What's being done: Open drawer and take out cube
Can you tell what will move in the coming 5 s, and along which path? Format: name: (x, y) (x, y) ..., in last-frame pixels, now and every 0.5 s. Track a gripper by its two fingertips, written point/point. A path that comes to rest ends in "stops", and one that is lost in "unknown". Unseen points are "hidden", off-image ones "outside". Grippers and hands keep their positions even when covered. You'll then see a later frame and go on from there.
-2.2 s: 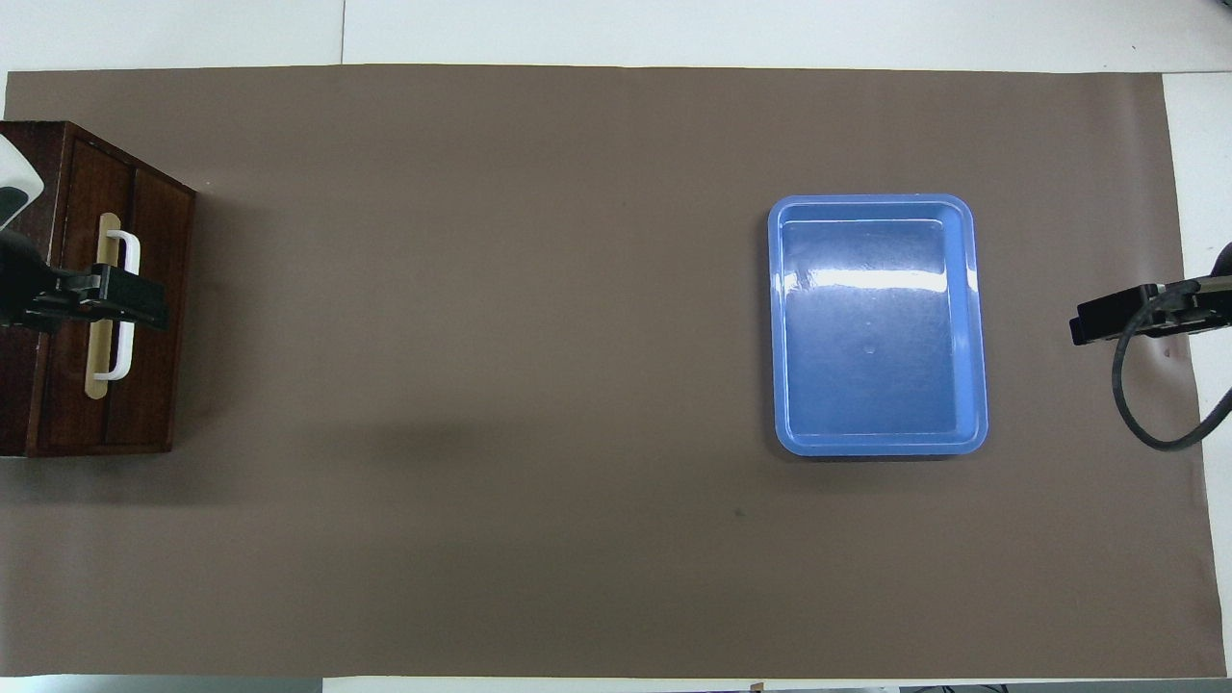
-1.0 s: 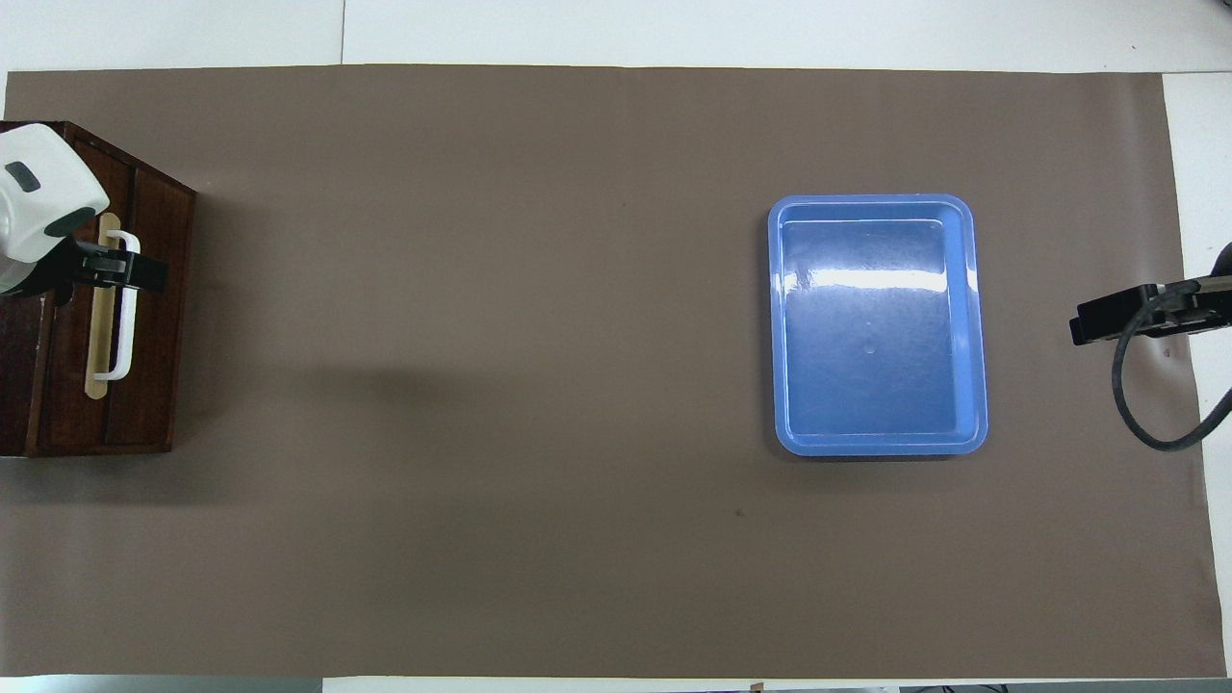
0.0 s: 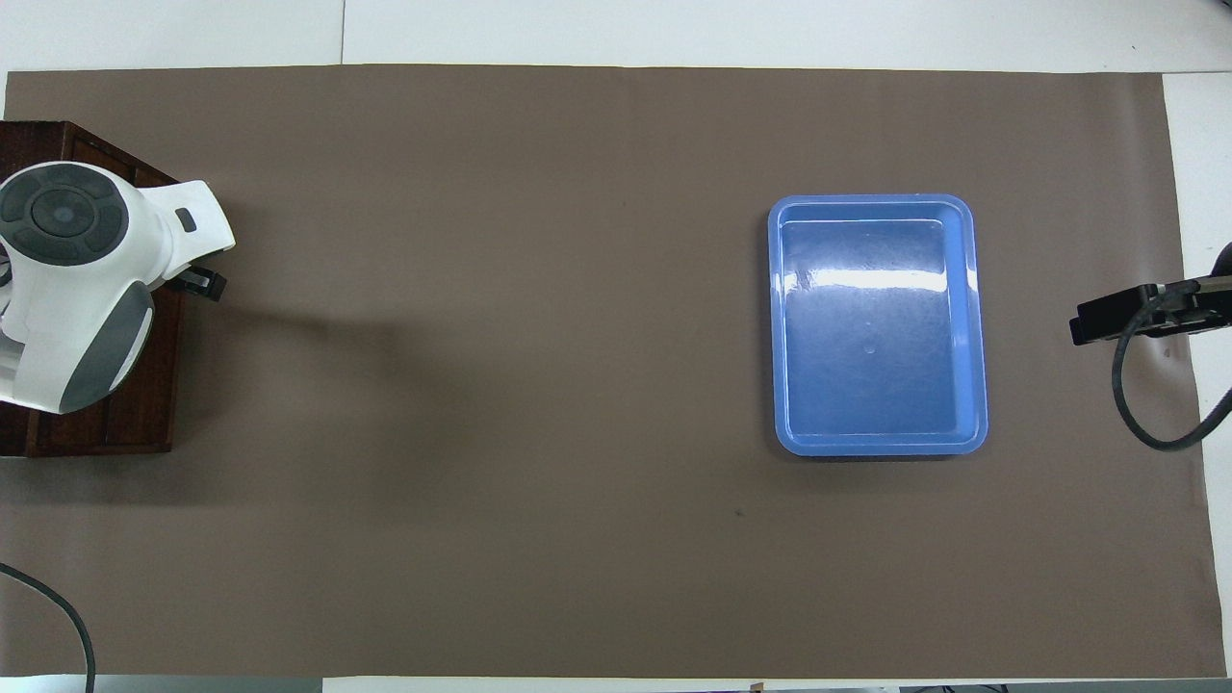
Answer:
wooden drawer with white handle: (73, 300) (83, 300) (115, 300) (145, 300) stops
yellow cube: hidden hidden hidden hidden hidden (160, 331) (160, 331) (160, 331) (160, 331) (154, 325) (223, 295)
robot's left gripper: (190, 279)/(102, 248) (206, 296)/(120, 273) (297, 286)/(215, 268) (342, 294)/(262, 280) (328, 256)/(238, 254) (159, 225)/(72, 267) (154, 253)/(104, 327) (152, 287)/(116, 361) (164, 297)/(142, 361) (140, 289)/(126, 334) (158, 249)/(145, 298)

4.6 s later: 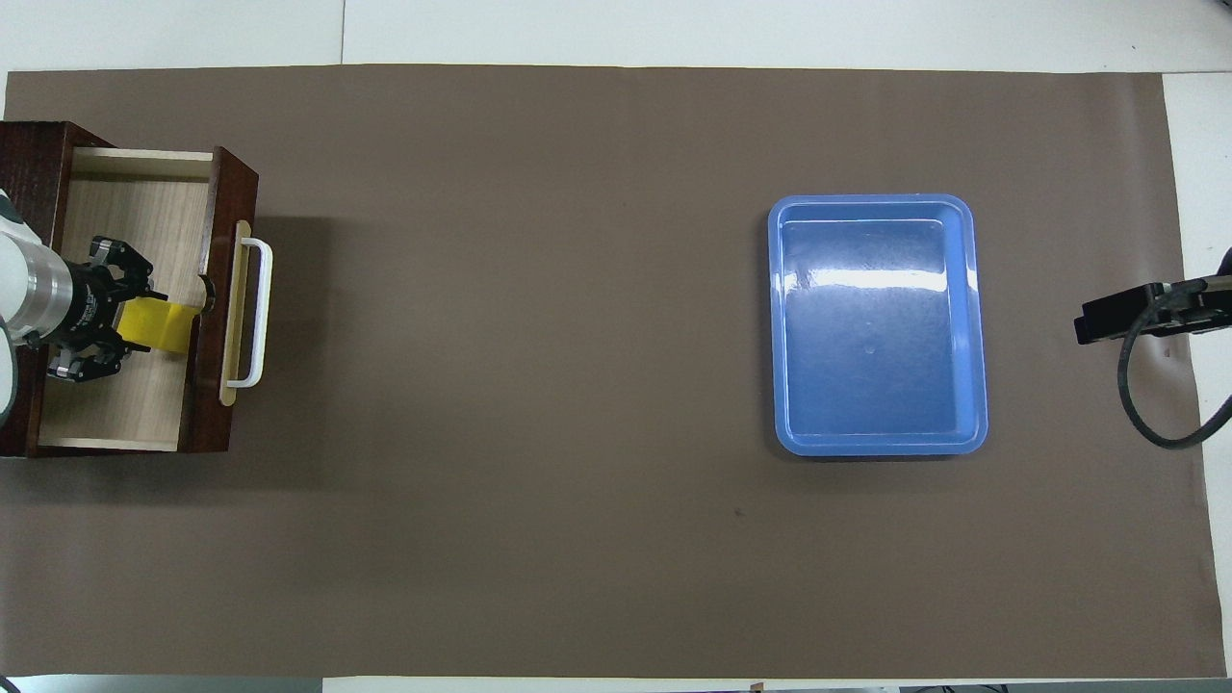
yellow cube: (152, 323) (252, 284) (404, 291) (482, 301) (517, 306) (544, 311) (567, 317) (580, 323) stops
robot's left gripper: (125, 278)/(110, 324) (220, 248)/(211, 298) (383, 267)/(387, 317) (471, 281)/(479, 330) (488, 274)/(497, 322) (530, 291)/(538, 339) (541, 293)/(549, 339) (556, 299)/(563, 345) (564, 308)/(571, 354) stops
robot's right gripper: (1192, 321)/(1085, 330) (1192, 321)/(1086, 330) (1200, 323)/(1094, 331) (1123, 372)/(1028, 361) (931, 409)/(863, 361) (739, 384)/(702, 317) (658, 375)/(633, 306) (614, 368)/(594, 293) (600, 371)/(580, 295) (597, 367)/(581, 302) (591, 353)/(581, 308)

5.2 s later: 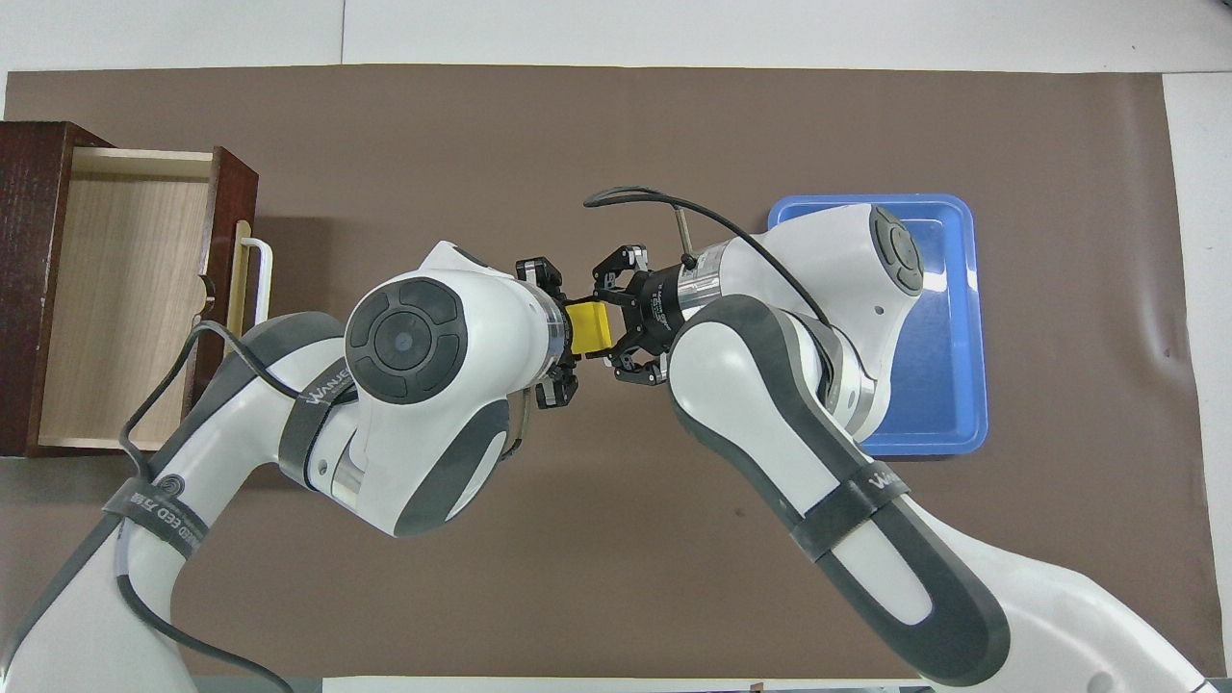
wooden drawer with white handle: (146, 300) (146, 300) (146, 300) (142, 300) (112, 300) (73, 300) stops
yellow cube: (589, 327) (639, 290) (757, 271) (824, 305) (859, 337) (875, 346) stops
robot's left gripper: (562, 304)/(570, 350) (487, 263)/(499, 344) (329, 244)/(329, 324) (228, 250)/(222, 328) (169, 250)/(159, 328) (90, 257)/(83, 335) (153, 250)/(123, 326) (210, 285)/(127, 341) (220, 324)/(122, 349) (223, 339)/(124, 355) (206, 337)/(102, 346)
robot's right gripper: (592, 350)/(582, 305) (641, 318)/(634, 272) (777, 288)/(774, 244) (837, 344)/(830, 305) (871, 365)/(862, 327) (872, 366)/(864, 328) (888, 378)/(872, 313) (931, 364)/(901, 297) (1031, 352)/(966, 292) (1128, 348)/(1027, 327) (1111, 324)/(1006, 323)

